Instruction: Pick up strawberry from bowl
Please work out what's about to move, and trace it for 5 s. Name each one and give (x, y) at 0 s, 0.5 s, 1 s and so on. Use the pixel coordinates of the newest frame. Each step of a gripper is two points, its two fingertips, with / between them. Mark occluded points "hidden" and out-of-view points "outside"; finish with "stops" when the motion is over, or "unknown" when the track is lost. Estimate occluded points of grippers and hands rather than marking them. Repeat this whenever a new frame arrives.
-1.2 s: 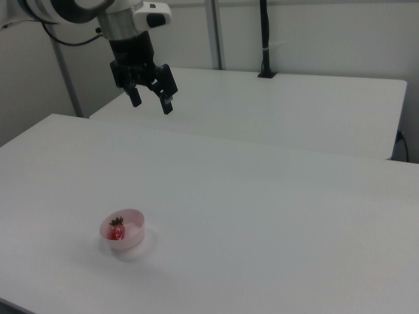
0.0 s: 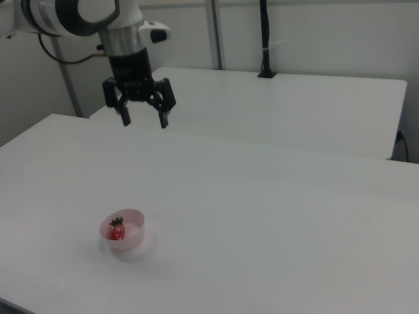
red strawberry: (117, 230) (117, 230) (117, 230) (120, 230) (122, 230) (124, 231) (125, 228) (146, 222) (172, 216) (204, 220) (232, 230)
gripper: (164, 127)/(129, 125) (155, 169)/(121, 172) (128, 199)/(115, 200) (127, 217)/(103, 219) (134, 226)/(111, 229) (135, 233)/(116, 236) (134, 231)/(120, 232) (136, 219)/(122, 221) (162, 201)/(148, 202) (219, 227)/(205, 227) (241, 233)/(227, 232)

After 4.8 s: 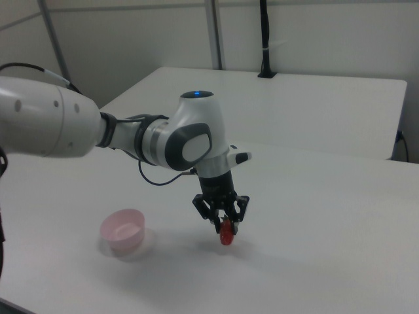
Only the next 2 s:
red strawberry: (227, 231) (238, 229) (245, 229) stops
gripper: (236, 233)/(222, 232) (245, 232)/(228, 230) (248, 206)/(219, 201) (193, 153)/(166, 146) (149, 124)/(125, 115)

